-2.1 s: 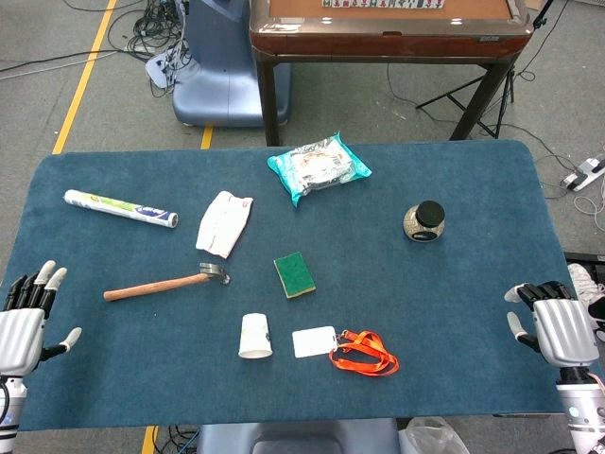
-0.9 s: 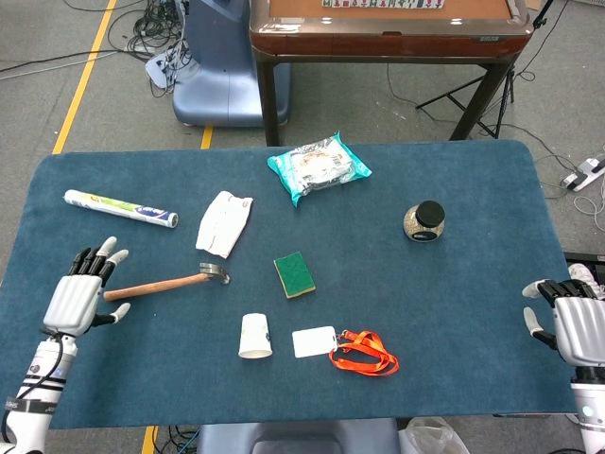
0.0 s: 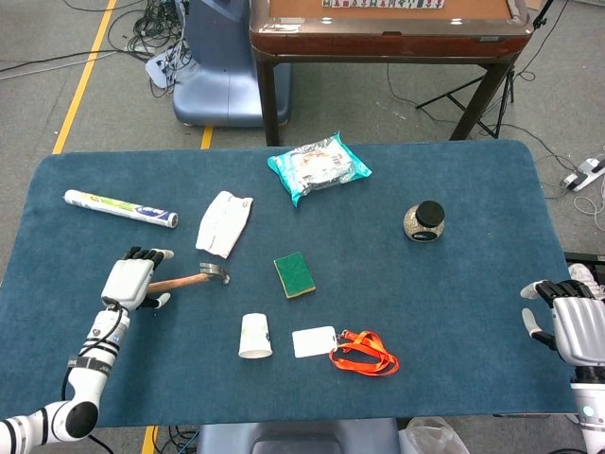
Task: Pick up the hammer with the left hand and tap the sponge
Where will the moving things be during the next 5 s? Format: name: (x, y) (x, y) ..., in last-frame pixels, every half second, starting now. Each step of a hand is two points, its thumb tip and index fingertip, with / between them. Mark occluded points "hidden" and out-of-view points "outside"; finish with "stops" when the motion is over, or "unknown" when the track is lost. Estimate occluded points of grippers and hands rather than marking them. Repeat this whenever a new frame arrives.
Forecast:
left robot hand: (168, 295)/(173, 254) (181, 301)/(184, 261) (184, 299)/(186, 262) (186, 296)/(190, 265) (189, 294)/(194, 267) (189, 291)/(194, 270) (188, 288)/(193, 273) (189, 286)/(193, 273) (190, 283)/(193, 271) (195, 278)/(199, 266) (200, 276)/(204, 264)

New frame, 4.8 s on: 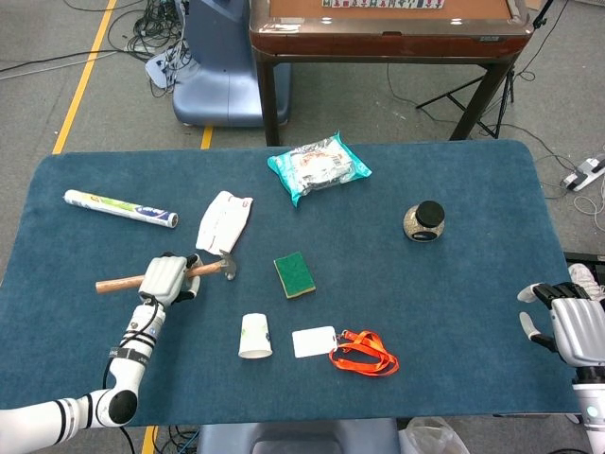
claw hammer with wooden handle: (169, 274) (175, 273) (193, 271) (210, 266) (225, 258) (236, 258) (239, 262) (236, 254) (237, 263) (233, 258) (211, 266)
left robot hand: (198, 277)/(201, 265) (203, 275)/(208, 264) (219, 276)/(226, 264) (235, 273)/(244, 262) (250, 266)/(259, 254) (260, 266)/(270, 255) (264, 271)/(273, 260) (261, 262)/(270, 251) (262, 271)/(270, 260) (257, 266)/(265, 253) (237, 275)/(246, 264)

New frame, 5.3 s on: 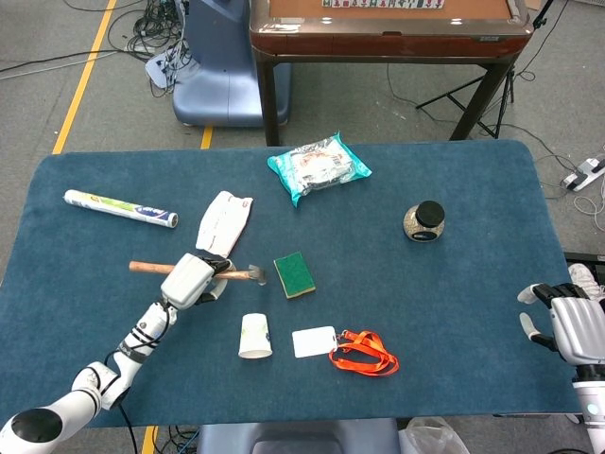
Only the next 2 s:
claw hammer with wooden handle: (199, 271) (186, 270) (192, 269) stops
left robot hand: (225, 280)/(234, 270) (211, 281)/(221, 271) (183, 280)/(194, 254) (130, 286)/(136, 260) (95, 299)/(99, 271)
right robot hand: (522, 314)/(518, 299) (521, 315)/(516, 300) (520, 315)/(515, 300) (516, 317)/(510, 302) (510, 319)/(505, 304)

